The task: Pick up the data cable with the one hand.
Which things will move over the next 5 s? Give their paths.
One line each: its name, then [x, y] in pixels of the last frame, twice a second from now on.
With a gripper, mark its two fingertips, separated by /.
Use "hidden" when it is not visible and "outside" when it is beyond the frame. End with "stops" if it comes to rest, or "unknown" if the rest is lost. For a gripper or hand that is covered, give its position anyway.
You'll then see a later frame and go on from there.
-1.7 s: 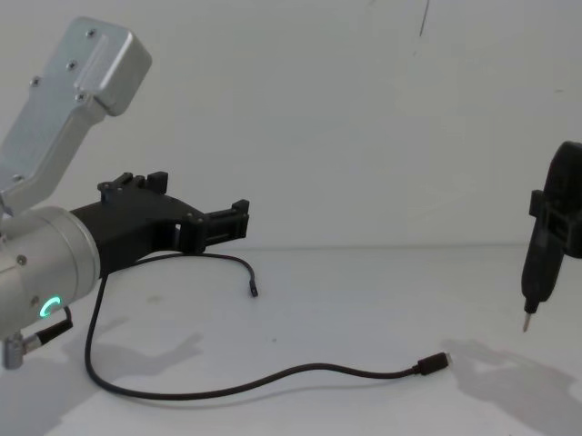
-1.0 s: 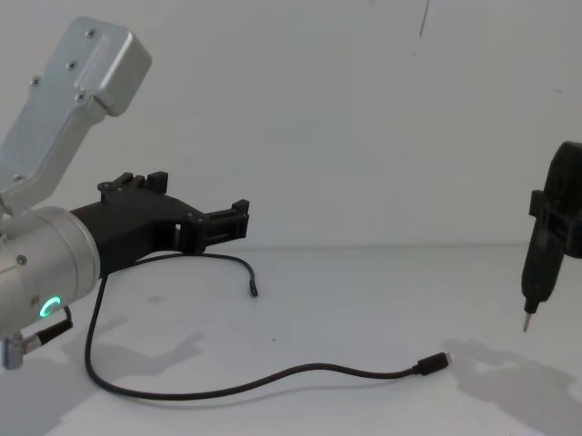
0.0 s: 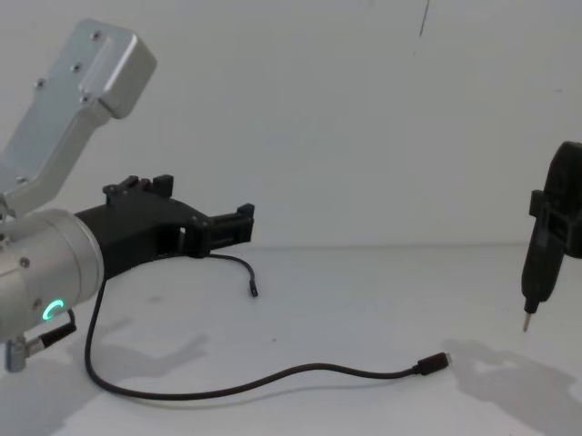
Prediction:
robot's left gripper: [176, 176]/[252, 208] [215, 210]/[284, 247] [243, 252]/[301, 297] [259, 286]/[298, 335] [273, 294]/[297, 344] [276, 307]/[297, 360] [281, 321]/[305, 375] [290, 328]/[314, 383] [289, 335]/[313, 391] [292, 347]/[311, 391] [296, 359]/[303, 378]

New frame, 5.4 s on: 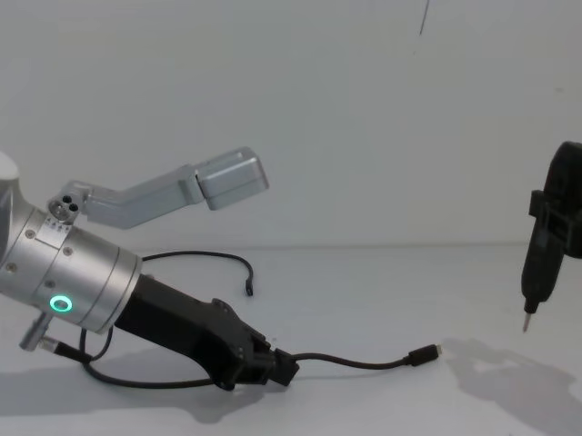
black data cable: [226, 342] [228, 336] [225, 308] [220, 297] [217, 291] stops
black voltage tester pen: [554, 229] [550, 191] [533, 127] [482, 128] [450, 135] [445, 148] [452, 152] [451, 154] [453, 154] [446, 157] [441, 159]
robot's left gripper: [295, 365]/[296, 369] [297, 355]/[299, 359] [283, 314]/[285, 317] [271, 294]/[272, 298] [267, 287]/[268, 291] stops
robot's right gripper: [541, 204]/[563, 201] [541, 167]/[563, 165] [525, 103]/[547, 103] [472, 97]/[495, 97] [428, 111]/[451, 108] [432, 126]/[455, 119] [438, 131]/[461, 124] [437, 131]/[461, 124] [439, 131]/[463, 125] [432, 137]/[455, 132] [427, 137]/[450, 132]

